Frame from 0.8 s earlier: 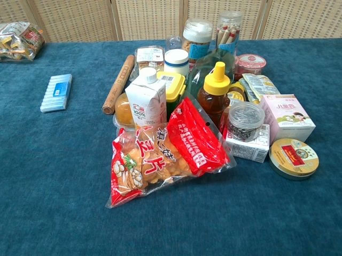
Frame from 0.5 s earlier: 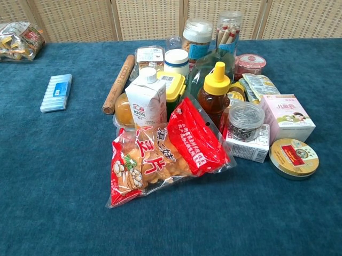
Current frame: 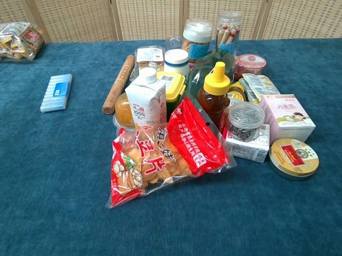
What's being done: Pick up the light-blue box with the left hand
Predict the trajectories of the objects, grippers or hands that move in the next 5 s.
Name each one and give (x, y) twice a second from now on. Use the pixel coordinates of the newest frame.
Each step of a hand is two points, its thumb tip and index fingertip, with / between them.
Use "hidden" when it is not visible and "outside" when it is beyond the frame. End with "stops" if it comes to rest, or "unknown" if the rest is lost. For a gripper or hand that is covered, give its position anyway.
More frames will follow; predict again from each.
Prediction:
light-blue plastic box: (57, 93) (57, 93) (57, 93) (58, 91) (58, 90) (58, 90) (69, 87) (70, 86) (71, 86) (69, 87) (67, 82)
left robot hand: outside (17, 108)/(41, 55) (37, 107)/(59, 58) (36, 106)/(58, 58) (35, 105)/(56, 57) (45, 106)/(65, 60) (68, 101)/(88, 55) (70, 102)/(89, 66) (73, 103)/(90, 74) (75, 103)/(86, 81) (74, 94)/(82, 73)

